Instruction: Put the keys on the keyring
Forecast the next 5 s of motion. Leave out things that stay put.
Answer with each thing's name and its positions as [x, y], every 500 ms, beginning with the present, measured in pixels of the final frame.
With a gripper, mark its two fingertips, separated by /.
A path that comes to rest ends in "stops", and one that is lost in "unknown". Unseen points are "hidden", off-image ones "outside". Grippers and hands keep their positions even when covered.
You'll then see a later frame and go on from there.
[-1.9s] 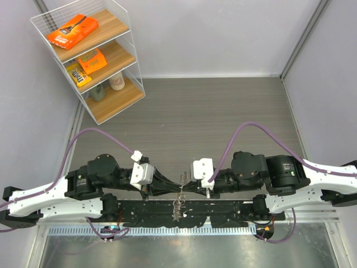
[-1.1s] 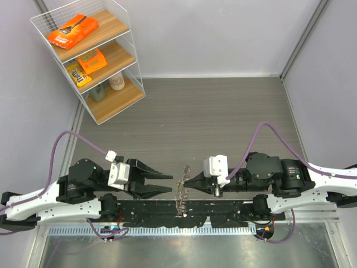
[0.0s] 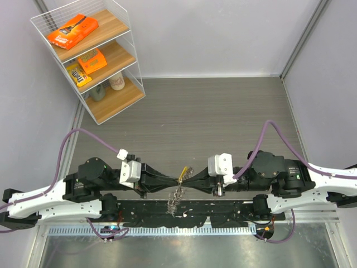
metal disc with keyrings: [179, 192] [178, 193] [177, 195] [174, 195] [176, 189] [180, 176] [178, 179] [179, 184] [177, 188] [172, 192] [173, 190]
key with yellow tag: [183, 174] [181, 171] [179, 169] [178, 167] [177, 166] [176, 164] [174, 168] [172, 180] [172, 180] [170, 183] [169, 184]
silver key with black tag: [171, 212] [170, 215] [168, 218] [160, 215] [167, 211] [174, 197] [168, 197] [178, 207] [176, 212] [166, 216] [169, 214]
robot's left gripper: [179, 181]/[179, 181] [179, 181]/[179, 181] [179, 180]/[179, 180] [177, 178]/[177, 178] [176, 182]/[176, 185] [174, 171]/[170, 204] [168, 164]/[167, 198] [172, 166]/[170, 198] [176, 169]/[172, 197] [177, 175]/[173, 195] [175, 178]/[173, 191]
robot's right gripper: [182, 183]/[182, 183] [180, 183]/[180, 183] [176, 180]/[176, 180] [173, 176]/[173, 176] [173, 174]/[173, 173] [174, 172]/[174, 171] [175, 176]/[175, 176] [178, 179]/[178, 179] [178, 180]/[178, 180] [175, 181]/[175, 181] [174, 182]/[174, 182]

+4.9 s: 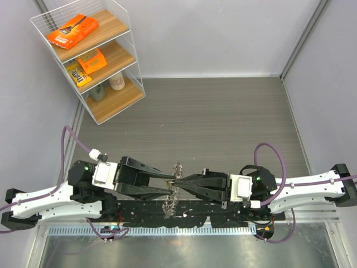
metal disc with keyrings: [173, 190] [173, 191] [172, 189] [173, 193] [174, 193] [171, 191] [167, 188] [163, 185] [163, 188] [168, 192] [169, 196]
key with yellow tag: [169, 184] [170, 184] [169, 183] [171, 184] hidden hidden hidden hidden [158, 186] [161, 190] [163, 193]
silver key with black tag: [168, 214] [173, 218] [169, 214] [171, 219] [173, 219] [167, 216] [164, 214] [160, 210] [161, 214] [171, 216] [175, 218]
robot's left gripper: [175, 178]/[173, 191] [174, 179]/[172, 188] [175, 181]/[174, 186] [174, 183]/[174, 183] [175, 184]/[175, 184] [170, 183]/[170, 183] [165, 181]/[165, 182] [168, 176]/[168, 176] [165, 177]/[165, 177] [170, 184]/[170, 184] [171, 186]/[171, 186]
robot's right gripper: [174, 182]/[174, 182] [174, 182]/[174, 182] [174, 183]/[174, 183] [174, 183]/[174, 183] [180, 185]/[181, 173] [184, 180]/[185, 168] [175, 191]/[174, 181] [182, 190]/[181, 180] [182, 184]/[182, 175] [178, 191]/[177, 183] [173, 194]/[173, 186]

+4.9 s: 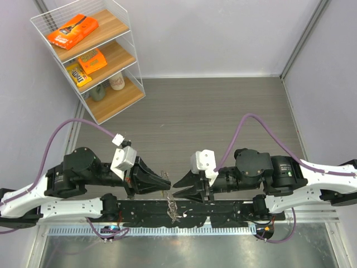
metal disc with keyrings: [169, 196] [169, 197] [166, 196] [165, 195] [161, 198] [159, 196] [165, 191] stops
key with yellow tag: [163, 193] [162, 193] [161, 193] [160, 193] [160, 193] hidden [165, 184] [166, 183] stops
silver key with black tag: [175, 218] [174, 219] [169, 217] [166, 218] [154, 221] [149, 217] [154, 211] stops
robot's left gripper: [171, 186]/[171, 186] [171, 187]/[171, 187] [169, 187]/[169, 187] [169, 187]/[169, 187] [167, 186]/[167, 186] [167, 184]/[167, 185] [155, 167]/[155, 180] [163, 168]/[163, 183] [166, 173]/[165, 183] [167, 176]/[167, 184] [167, 178]/[167, 183]
robot's right gripper: [174, 194]/[173, 186] [171, 192]/[171, 186] [169, 192]/[169, 186] [167, 192]/[167, 185] [164, 189]/[164, 188] [163, 188]/[163, 187] [172, 184]/[172, 184] stops

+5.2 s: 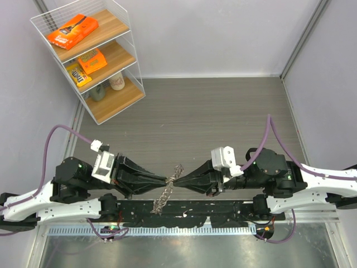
metal disc with keyrings: [168, 189] [167, 189] [169, 192] [170, 190] [169, 188] [170, 183] [169, 188] [168, 197] [172, 197] stops
key with yellow tag: [168, 181] [168, 181] [170, 176] [171, 172] [168, 173] [163, 182] [170, 199] [182, 214] stops
silver key with black tag: [156, 211] [153, 207] [158, 211] [159, 210] [160, 210] [173, 206] [166, 203] [150, 203] stops
robot's left gripper: [167, 180]/[167, 182] [167, 180]/[167, 182] [168, 182]/[168, 183] [168, 179]/[168, 180] [166, 178]/[165, 180] [166, 182]/[165, 189] [163, 180]/[161, 194] [161, 177]/[159, 192] [162, 170]/[162, 186] [158, 161]/[164, 186] [156, 164]/[163, 187]
robot's right gripper: [174, 182]/[174, 182] [172, 182]/[172, 182] [168, 182]/[168, 182] [167, 179]/[167, 179] [168, 175]/[168, 175] [167, 174]/[167, 174] [168, 172]/[168, 172] [175, 167]/[175, 166] [179, 167]/[183, 158] [186, 181]/[195, 169] [190, 197]/[201, 190]

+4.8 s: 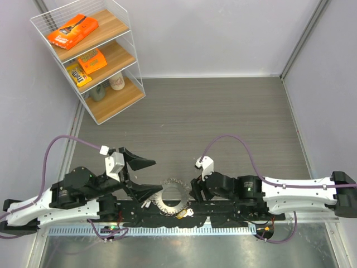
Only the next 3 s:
metal disc with keyrings: [172, 197] [171, 197] [169, 197] [169, 198] [174, 175] [184, 150] [185, 151]
key with yellow tag: [185, 213] [184, 213] [182, 213] [184, 211] [185, 188] [194, 162] [193, 152]
silver key with black tag: [148, 202] [148, 202] [146, 204] [145, 207] [156, 190] [166, 159] [163, 160]
robot's right gripper: [191, 193]/[201, 184] [186, 201]/[196, 196] [182, 198]/[185, 196] [186, 193]/[186, 193] [188, 170]/[189, 170] [198, 147]/[198, 147] [197, 145]/[204, 145]

